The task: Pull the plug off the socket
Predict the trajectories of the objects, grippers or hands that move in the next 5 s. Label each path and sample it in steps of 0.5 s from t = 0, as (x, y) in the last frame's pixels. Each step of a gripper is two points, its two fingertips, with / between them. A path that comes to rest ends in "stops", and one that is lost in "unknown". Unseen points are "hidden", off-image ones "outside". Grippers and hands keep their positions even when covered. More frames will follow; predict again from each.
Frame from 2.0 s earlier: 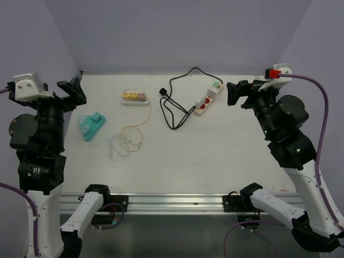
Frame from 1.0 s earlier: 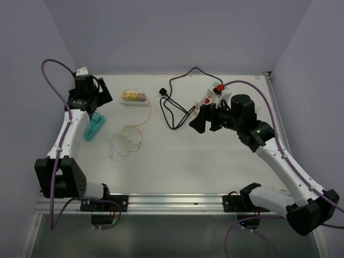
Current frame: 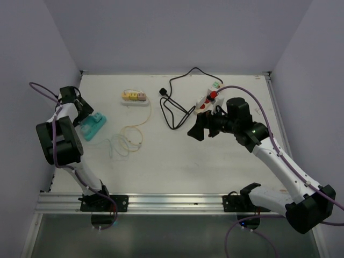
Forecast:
teal triangular power strip: (92, 126) (112, 133) (137, 138) (140, 139) (141, 139) (144, 141) (149, 145) (151, 147) (154, 147) (152, 147) (147, 144)
pale teal charger: (85, 129) (105, 136) (130, 142) (134, 143) (136, 143) (140, 146) (147, 151) (150, 153) (152, 153) (156, 153) (155, 150)
teal plug adapter: (97, 117) (118, 125) (144, 132) (148, 133) (149, 132) (151, 133) (155, 136) (157, 138) (161, 139) (161, 138) (155, 134)
pale teal cable: (117, 145) (121, 150) (130, 161) (137, 165) (137, 166) (139, 169) (141, 173) (142, 174) (142, 174) (143, 175) (145, 175)
thin yellow cable: (134, 129) (140, 130) (154, 132) (159, 132) (159, 132) (160, 132) (161, 130) (160, 129) (159, 128) (157, 124) (152, 118)
robot's left gripper: (80, 123)/(90, 114) (98, 130)/(107, 120) (127, 134)/(138, 124) (119, 127)/(133, 121) (126, 136)/(137, 131) (134, 139)/(141, 134) (141, 151)/(149, 144) (140, 147)/(149, 142) (145, 146)/(150, 143) (143, 145)/(147, 142) (139, 143)/(143, 142)
robot's right gripper: (188, 133)/(201, 126) (188, 133)/(201, 126) (188, 135)/(200, 128) (186, 136)/(198, 128) (185, 136)/(196, 128) (185, 137)/(196, 130) (185, 137)/(195, 130) (184, 138)/(194, 131) (178, 145)/(188, 138) (162, 150)/(175, 146) (151, 146)/(166, 149)

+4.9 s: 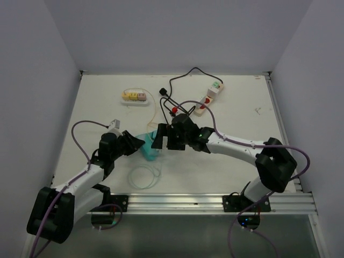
teal triangular power strip: (147, 144) (145, 144) (145, 142) (133, 139) (122, 134) (136, 132) (123, 131) (130, 132) stops
pale teal charger: (155, 150) (155, 149) (153, 147) (160, 145) (168, 142) (185, 149) stops
teal plug adapter: (156, 135) (154, 133) (154, 131) (140, 129) (129, 123) (148, 123) (132, 122) (142, 123) (143, 124) stops
pale teal cable: (145, 175) (145, 175) (145, 175) (149, 172) (154, 170) (159, 173) (164, 173) stops
thin yellow cable: (153, 118) (152, 117) (151, 117) (146, 118) (141, 115) (141, 111) (137, 112) (141, 114) (141, 113) (140, 111) (145, 111)
robot's left gripper: (140, 143)/(144, 142) (138, 143)/(142, 141) (135, 141)/(139, 139) (136, 138)/(140, 136) (115, 135)/(120, 132) (129, 129)/(135, 128) (116, 127)/(122, 126) (125, 128)/(131, 127) (127, 129)/(132, 128) (125, 129)/(131, 128) (123, 131)/(129, 130)
robot's right gripper: (152, 146)/(168, 148) (147, 148)/(157, 150) (147, 148)/(152, 149) (151, 143)/(155, 145) (163, 139)/(168, 141) (181, 146)/(185, 147) (180, 140)/(192, 143) (153, 131)/(162, 130) (137, 135)/(144, 134) (138, 134)/(138, 134) (152, 123)/(152, 123)

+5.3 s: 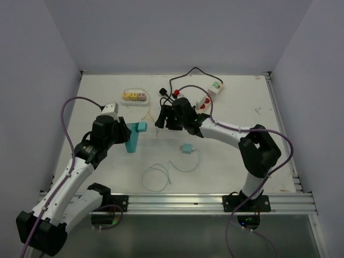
teal triangular power strip: (131, 135) (134, 135) (135, 132) (136, 130) (140, 128) (144, 127) (149, 126) (154, 129) (152, 134) (150, 136) (142, 133)
teal plug adapter: (142, 127) (146, 126) (147, 124) (147, 122) (152, 122) (156, 122) (160, 122) (163, 123) (163, 126) stops
thin yellow cable: (149, 111) (149, 114) (148, 116) (147, 117) (146, 118) (145, 118) (144, 118) (144, 118) (144, 119) stops
robot's left gripper: (125, 132)/(130, 131) (128, 131)/(134, 131) (129, 129)/(135, 129) (129, 127)/(134, 127) (127, 130)/(132, 129) (117, 125)/(121, 124) (115, 122)/(125, 119) (133, 121)/(149, 125) (144, 125)/(155, 130) (149, 129)/(153, 130) (140, 127)/(145, 128)
robot's right gripper: (155, 124)/(167, 126) (149, 121)/(161, 124) (143, 122)/(152, 125) (143, 121)/(148, 123) (146, 123)/(149, 125) (149, 120)/(153, 122) (157, 121)/(161, 123) (160, 125)/(164, 125) (160, 129)/(163, 128) stops

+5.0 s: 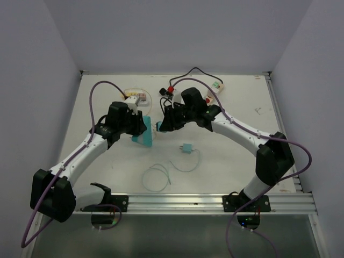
teal triangular power strip: (144, 133) (130, 127) (123, 124) (115, 126) (107, 126) (103, 127) stops
teal plug adapter: (161, 127) (175, 143) (180, 153) (182, 155) stops
white triangular power strip: (135, 99) (135, 99) (135, 99) (135, 99) (135, 99) (135, 99) (135, 99) (135, 99) (135, 99) (137, 99) (145, 100)
orange-yellow charger: (126, 96) (126, 96) (126, 96) (126, 96) (126, 96) (126, 96) (126, 96) (126, 96) (126, 97) (128, 98) (142, 102)
yellow plug adapter: (134, 96) (134, 96) (134, 96) (134, 96) (134, 96) (134, 96) (134, 96) (134, 96) (135, 96) (136, 97) (147, 97)
pink plug adapter: (142, 97) (142, 97) (142, 97) (142, 97) (142, 97) (142, 97) (142, 97) (142, 97) (143, 97) (144, 96) (152, 93)
robot's left gripper: (141, 127)/(146, 128) (128, 123)/(133, 122) (119, 120)/(124, 119) (111, 121)/(116, 118) (101, 121)/(105, 118) (93, 124)/(100, 118) (88, 127)/(99, 116) (97, 100)/(108, 93) (110, 95)/(117, 91) (116, 99)/(123, 95) (130, 111)/(137, 109)
robot's right gripper: (160, 129)/(164, 128) (176, 143)/(180, 142) (177, 156)/(180, 156) (178, 154)/(190, 152) (180, 147)/(192, 143) (181, 149)/(193, 144) (181, 149)/(193, 144) (182, 148)/(194, 144) (182, 146)/(194, 141) stops

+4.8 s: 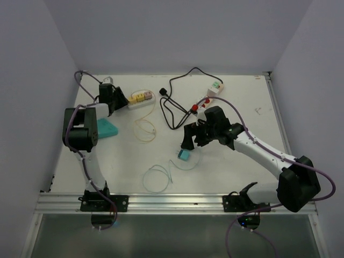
white triangular power strip: (140, 99) (147, 101) (147, 101) (147, 101) (149, 101) (149, 106) (142, 109) (138, 120) (138, 125) stops
orange-yellow charger: (132, 100) (146, 104) (146, 104) (146, 104) (147, 104) (150, 109) (148, 112) (146, 123) (144, 129) stops
yellow plug adapter: (140, 98) (150, 97) (150, 97) (150, 97) (152, 98) (154, 102) (149, 104) (146, 115) (145, 120) stops
pink plug adapter: (148, 96) (154, 92) (154, 92) (155, 92) (156, 92) (158, 96) (149, 96) (146, 107) (145, 112) stops
thin yellow cable: (146, 124) (150, 124) (151, 124) (153, 124) (153, 124) (160, 126) (165, 126) (166, 129) stops
robot's left gripper: (121, 105)/(128, 101) (135, 120)/(144, 117) (130, 113)/(139, 106) (135, 105)/(142, 97) (141, 101)/(147, 95) (143, 105)/(146, 101) (136, 107)/(139, 104) (132, 115)/(135, 113) (131, 122)/(135, 120) (132, 123)/(136, 121) (131, 127)/(140, 122)
robot's right gripper: (182, 146)/(194, 141) (181, 146)/(193, 141) (181, 146)/(193, 141) (182, 147)/(194, 141) (182, 147)/(194, 141) (182, 147)/(194, 141) (171, 136)/(183, 134) (149, 130)/(161, 130) (141, 126)/(153, 128) (142, 128)/(146, 129) (142, 128)/(146, 129)

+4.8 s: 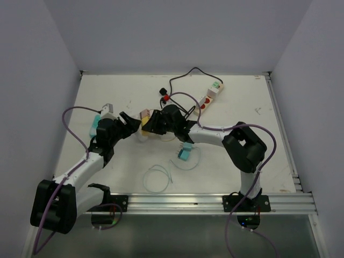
teal plug adapter: (184, 155) (184, 155) (184, 155) (184, 155) (184, 155) (195, 154) stops
white triangular power strip: (139, 127) (139, 128) (140, 125) (131, 121) (130, 118) (136, 120) (138, 121) stops
orange-yellow charger: (146, 131) (146, 132) (150, 130) (163, 134) (173, 153) (174, 157) stops
yellow plug adapter: (146, 121) (145, 122) (147, 121) (138, 117) (139, 115) (145, 117) (148, 119) (149, 120) (149, 120) (155, 126) (168, 144)
pink plug adapter: (145, 114) (144, 115) (146, 113) (136, 109) (138, 106) (146, 108) (149, 110) stops
thin yellow cable: (167, 131) (167, 131) (168, 131) (167, 129) (166, 139) stops
robot's left gripper: (130, 126)/(140, 121) (134, 128)/(139, 125) (135, 127)/(139, 124) (119, 126)/(124, 123) (127, 118)/(131, 116) (133, 118)/(138, 117) (135, 120)/(140, 119) (138, 120)/(143, 120) (136, 120)/(141, 119) (125, 121)/(130, 119) (124, 120)/(129, 119)
robot's right gripper: (142, 128)/(147, 129) (143, 129)/(147, 130) (146, 129)/(150, 131) (166, 120)/(170, 122) (169, 150)/(173, 151) (172, 149)/(183, 150) (163, 118)/(175, 121) (145, 118)/(156, 121) (146, 119)/(149, 120) (156, 121)/(160, 122) (167, 136)/(171, 136)

